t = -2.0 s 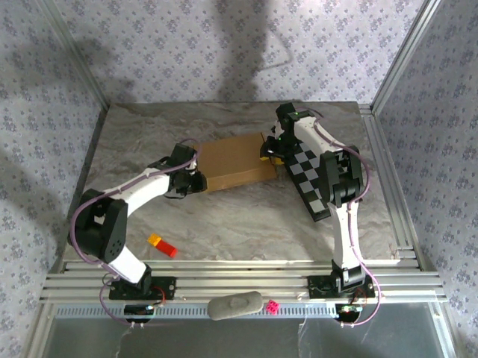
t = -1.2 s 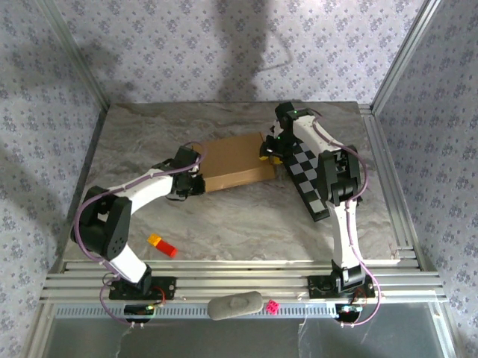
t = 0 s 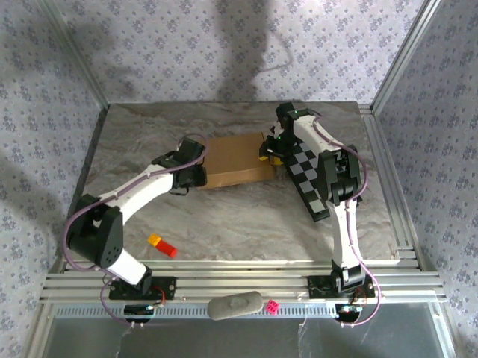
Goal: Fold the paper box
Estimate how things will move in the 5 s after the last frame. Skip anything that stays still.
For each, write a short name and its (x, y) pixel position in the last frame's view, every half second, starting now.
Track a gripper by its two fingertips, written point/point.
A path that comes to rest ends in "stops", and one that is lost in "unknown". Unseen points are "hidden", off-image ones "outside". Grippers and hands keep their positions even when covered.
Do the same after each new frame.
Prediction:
robot's left gripper: (190, 179)/(201, 178) (188, 171)/(197, 167) (190, 173)/(197, 169) (191, 165)/(196, 162) (193, 163)/(195, 162) (193, 164)/(193, 164) stops

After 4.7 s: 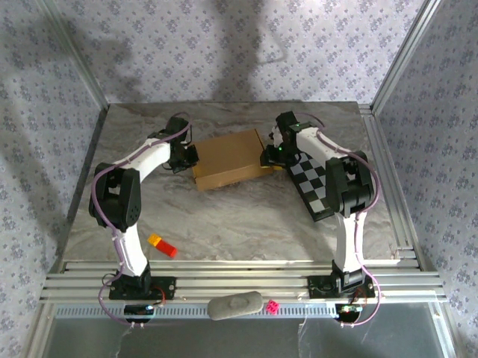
brown cardboard box: (229, 160) (228, 159) (228, 159) (230, 157) (229, 156) (232, 155) (231, 154) (230, 153) (229, 152) (232, 148) (233, 148)
robot's left gripper: (192, 166)/(192, 166) (192, 166)/(192, 166) (192, 166)/(192, 166) (182, 171)/(191, 167) (196, 183)/(202, 179) (200, 181)/(203, 179) (199, 180)/(201, 179) (197, 179)/(200, 178) (194, 179)/(198, 179) (188, 174)/(196, 172) (190, 156)/(197, 150)
robot's right gripper: (263, 166)/(273, 168) (263, 165)/(270, 167) (265, 166)/(271, 167) (267, 165)/(272, 165) (267, 163)/(272, 164) (268, 163)/(273, 164) (269, 163)/(273, 164) (268, 161)/(271, 161) stops

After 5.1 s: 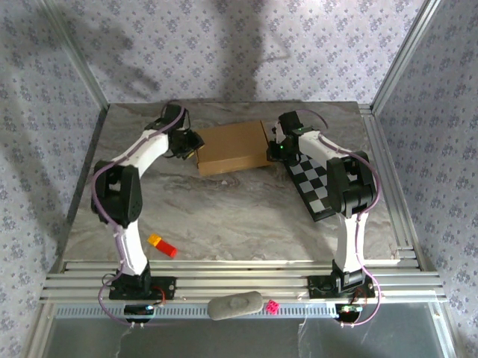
brown cardboard box: (233, 148) (232, 147) (232, 147) (232, 147) (232, 147) (231, 147) (230, 147) (230, 147) (229, 146) (225, 146) (220, 146)
robot's left gripper: (193, 153)/(200, 147) (195, 157)/(201, 153) stops

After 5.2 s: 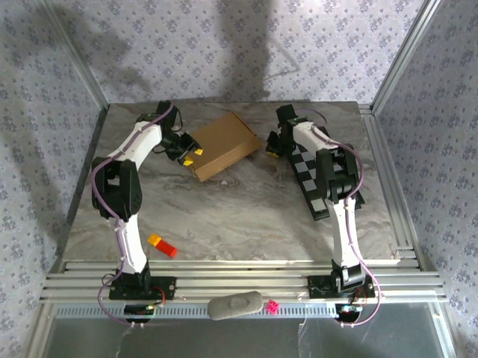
brown cardboard box: (218, 146) (218, 146) (219, 149) (225, 160) (230, 167) (232, 168) (233, 169) stops
robot's left gripper: (193, 161)/(200, 154) (166, 110)/(173, 106) (182, 135)/(187, 132) (189, 155)/(195, 152) (196, 164)/(201, 161) (197, 164)/(203, 161) (203, 162)/(208, 159) (204, 166)/(210, 163) (205, 166)/(211, 163) (204, 169)/(210, 166) (203, 171)/(209, 167)
robot's right gripper: (269, 152)/(272, 154) (268, 149)/(271, 151) (264, 138)/(266, 139) (264, 144)/(266, 145) (276, 143)/(279, 145) (271, 147)/(273, 148) (270, 148)/(272, 148) (279, 154)/(281, 155) (265, 149)/(266, 150) (258, 146)/(260, 147) (269, 158)/(270, 159)

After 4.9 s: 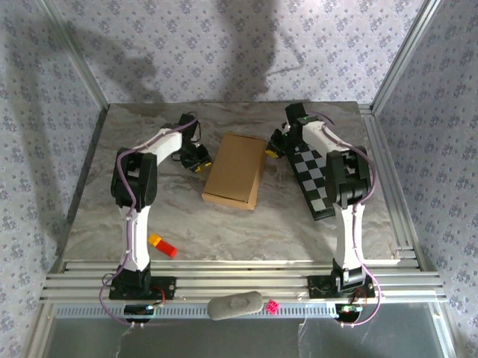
robot's left gripper: (204, 170)/(209, 166) (203, 175)/(208, 172) (202, 181)/(206, 178) (202, 184)/(206, 181) (201, 187)/(204, 183) (200, 187)/(202, 182) (195, 190)/(197, 186) (189, 178)/(194, 172) (202, 162)/(206, 157) (208, 161)/(212, 157) (208, 161)/(212, 157)
robot's right gripper: (267, 153)/(269, 154) (257, 193)/(258, 194) (252, 207)/(253, 208) (249, 210)/(250, 211) (244, 211)/(246, 212) (239, 210)/(240, 212) (240, 210)/(241, 212) (267, 167)/(268, 168) (269, 158)/(270, 159) (261, 152)/(262, 153) (258, 151)/(259, 152)

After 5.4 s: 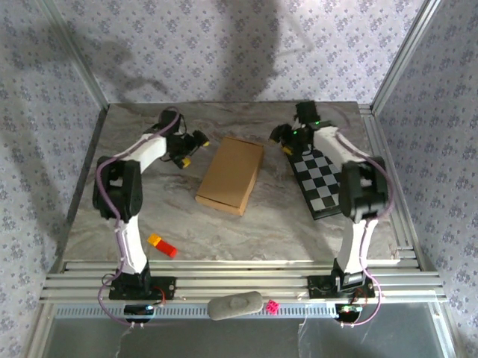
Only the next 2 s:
robot's left gripper: (191, 161)/(205, 145) (147, 163)/(169, 147) (126, 192)/(154, 187) (128, 181)/(153, 176) (131, 175)/(156, 170)
robot's right gripper: (273, 139)/(284, 148) (330, 144)/(357, 159) (330, 177)/(357, 184) (325, 169)/(350, 172) (320, 171)/(345, 173)

